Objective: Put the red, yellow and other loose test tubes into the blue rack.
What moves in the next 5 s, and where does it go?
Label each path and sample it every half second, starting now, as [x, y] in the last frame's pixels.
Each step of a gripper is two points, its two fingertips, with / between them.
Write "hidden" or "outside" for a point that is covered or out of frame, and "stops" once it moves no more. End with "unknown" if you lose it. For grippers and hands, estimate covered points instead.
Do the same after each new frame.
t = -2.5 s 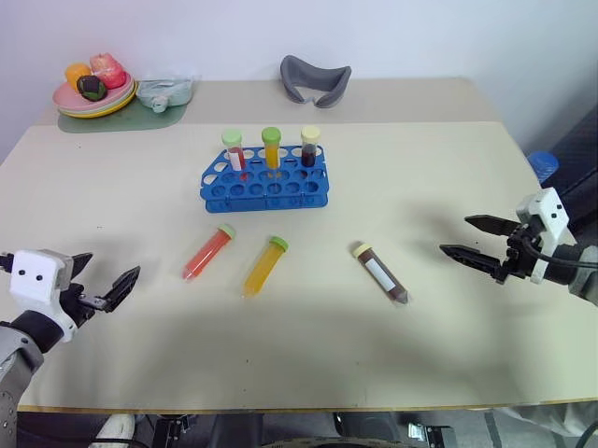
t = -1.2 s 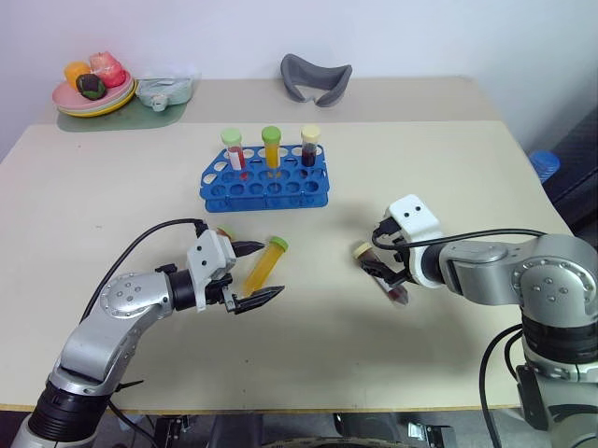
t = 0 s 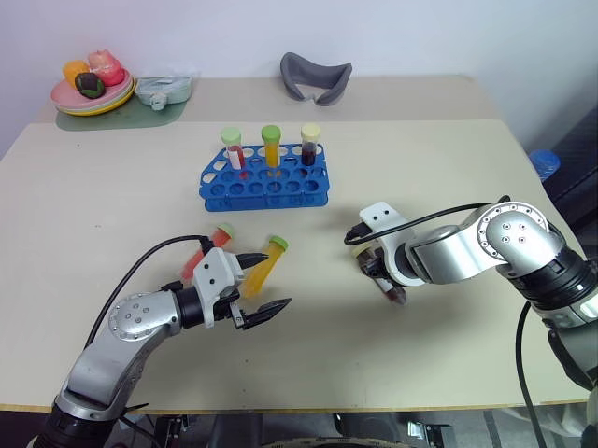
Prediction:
dark brown test tube with cream cap: [379, 273] [336, 194] [309, 159] [306, 160] [305, 161] [307, 174] [310, 172] [313, 173] stops
yellow test tube with green cap: [264, 267] [264, 267] [264, 267] [261, 267] [259, 267] [259, 267] [261, 266] [263, 267] [255, 258] stops
left gripper: [269, 256]/[292, 299] [235, 221]/[266, 252] [215, 201]/[255, 223] [221, 206]/[260, 229] [225, 214]/[263, 237] [225, 215]/[263, 238] [235, 224]/[277, 244] [234, 253]/[272, 280] [244, 251]/[262, 264] [245, 250]/[259, 261] [242, 246]/[264, 266]
right gripper: [380, 256]/[364, 268] [342, 178]/[321, 186] [317, 143]/[294, 149] [315, 144]/[293, 149] [314, 145]/[292, 149] [325, 126]/[282, 145] [358, 159]/[331, 202] [338, 229]/[332, 284] [335, 234]/[329, 292] stops

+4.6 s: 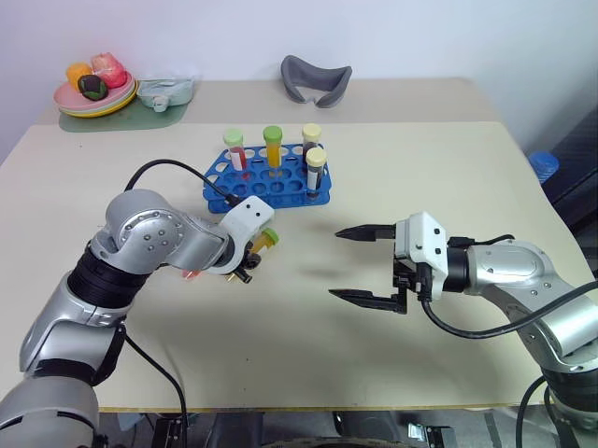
yellow test tube with green cap: [252, 256] [250, 258] [253, 257] [252, 257] [260, 223] [273, 166] [273, 160] [274, 162] [280, 162] stops
left gripper: [245, 250]/[259, 261] [241, 245]/[265, 267] [245, 241]/[270, 263] [250, 241]/[271, 257] [263, 211]/[278, 221] [272, 152]/[291, 159] [264, 139]/[287, 141] [266, 141]/[290, 142] [273, 142]/[297, 143] stops
right gripper: [335, 234]/[328, 291] [335, 236]/[328, 292] [335, 235]/[328, 291] [335, 235]/[327, 291] [337, 226]/[325, 278] [343, 204]/[319, 247] [349, 192]/[317, 225] [349, 192]/[318, 225] [349, 192]/[318, 225] [347, 193]/[315, 225] [345, 193]/[313, 227]

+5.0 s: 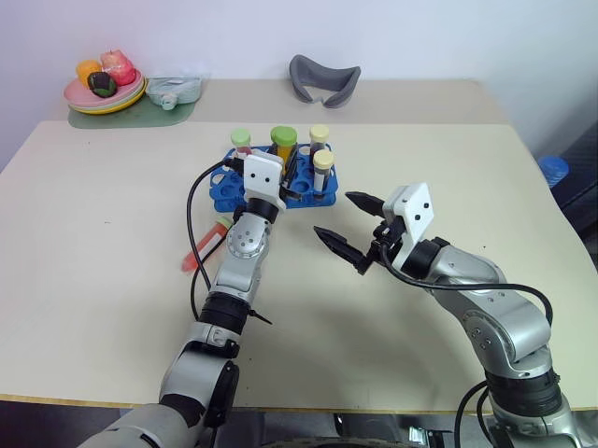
yellow test tube with green cap: [280, 163] [282, 164] [283, 166] [280, 171] [278, 175] stops
red test tube with light green cap: [206, 245] [206, 245] [206, 245] [205, 246] [204, 247] [200, 247] [199, 247] [194, 243] [179, 210] [193, 131] [209, 147]
left gripper: [273, 143]/[297, 144] [274, 143]/[298, 146] [269, 148]/[294, 152] [237, 170]/[266, 177] [205, 191]/[239, 202] [191, 216]/[232, 233] [191, 225]/[225, 243] [192, 229]/[208, 240] [174, 196]/[193, 203] [179, 119]/[203, 118] [197, 134]/[220, 133]
right gripper: [345, 193]/[313, 227] [344, 193]/[313, 227] [344, 193]/[312, 227] [343, 194]/[312, 228] [342, 194]/[313, 228] [336, 192]/[308, 228] [334, 193]/[306, 230] stops

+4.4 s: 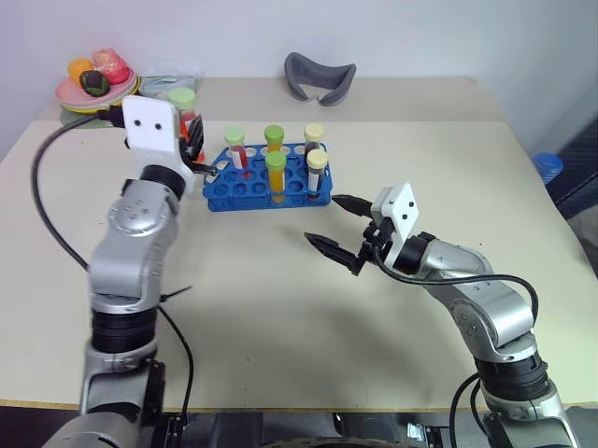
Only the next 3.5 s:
red test tube with light green cap: [190, 128] [206, 144] [222, 160] [230, 166] [232, 167] [230, 169] [232, 178] [233, 178]
left gripper: [176, 116]/[200, 115] [193, 131]/[217, 130] [211, 146]/[233, 144] [219, 152]/[242, 150] [220, 153]/[243, 152] [218, 155]/[241, 153] [210, 153]/[256, 161] [138, 185]/[183, 202]
right gripper: [331, 197]/[304, 233] [334, 197]/[306, 233] [337, 196]/[308, 232] [338, 196]/[309, 231] [338, 196]/[309, 232] [337, 197]/[308, 232] [337, 197]/[308, 232] [410, 203]/[381, 234]

